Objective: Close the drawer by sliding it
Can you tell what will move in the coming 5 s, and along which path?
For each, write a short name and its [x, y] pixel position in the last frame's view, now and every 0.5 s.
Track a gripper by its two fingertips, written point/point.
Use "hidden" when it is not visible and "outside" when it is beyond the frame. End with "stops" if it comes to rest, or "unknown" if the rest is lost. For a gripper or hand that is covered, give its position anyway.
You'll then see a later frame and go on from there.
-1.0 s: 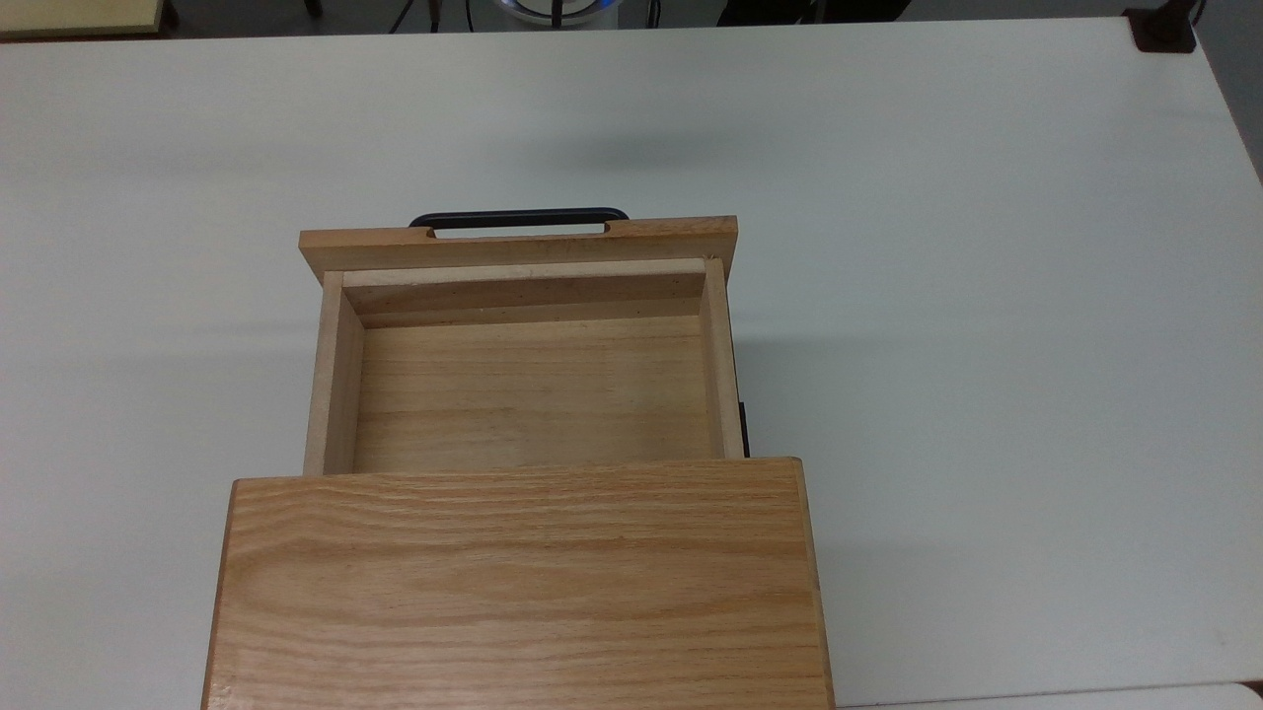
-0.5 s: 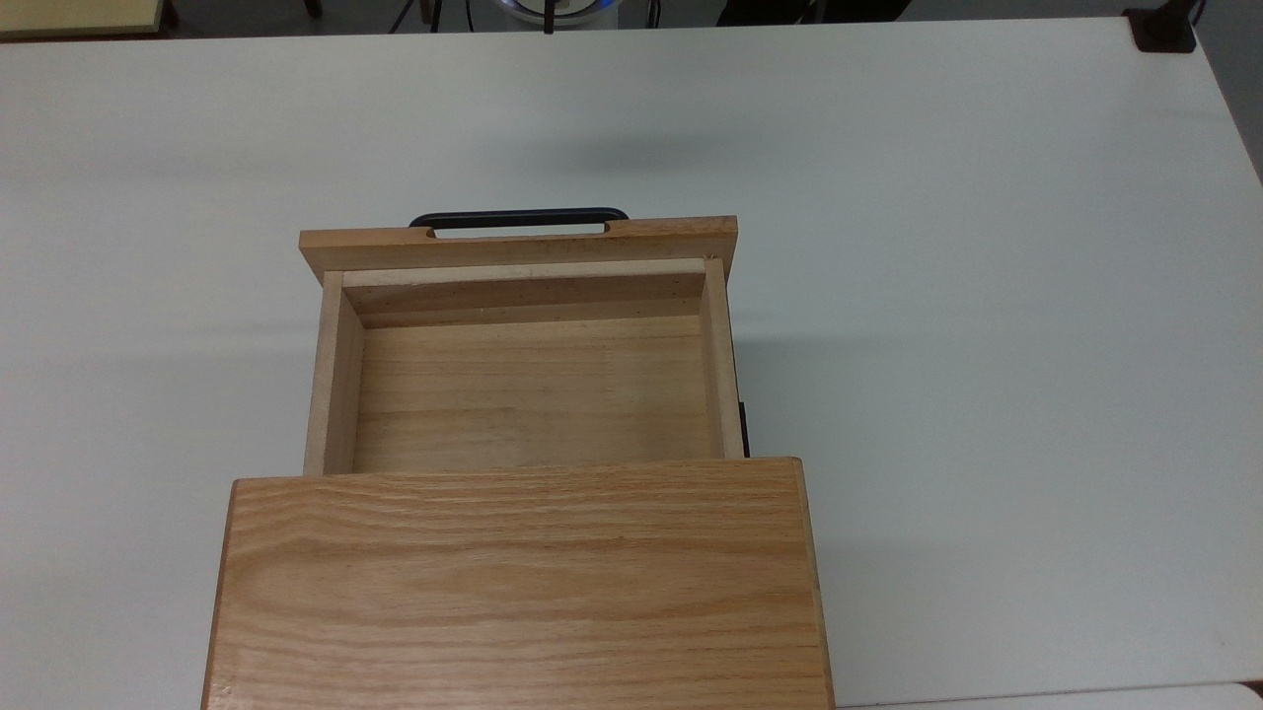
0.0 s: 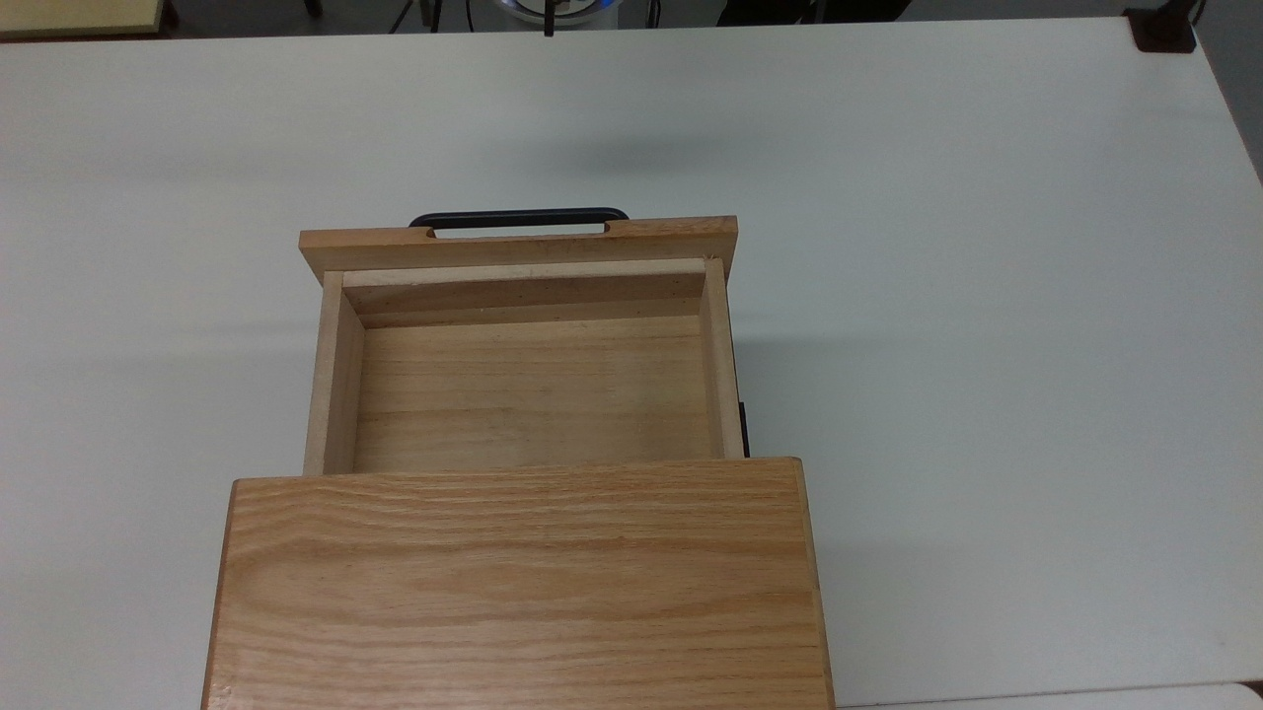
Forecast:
wooden drawer with black handle: [527, 391] [527, 391] [527, 391] [527, 391] [527, 392] [527, 415] [527, 496] [525, 597] [525, 641] stops
gripper: [435, 21]/[544, 30] [447, 50]/[556, 56] [471, 62]/[530, 65] [504, 101]/[508, 101] [528, 202]/[531, 202] [536, 265]/[540, 265] [534, 338]/[538, 338] [529, 436]/[533, 436] [527, 477]/[532, 477] [526, 474]/[531, 474] [519, 356]/[523, 356]

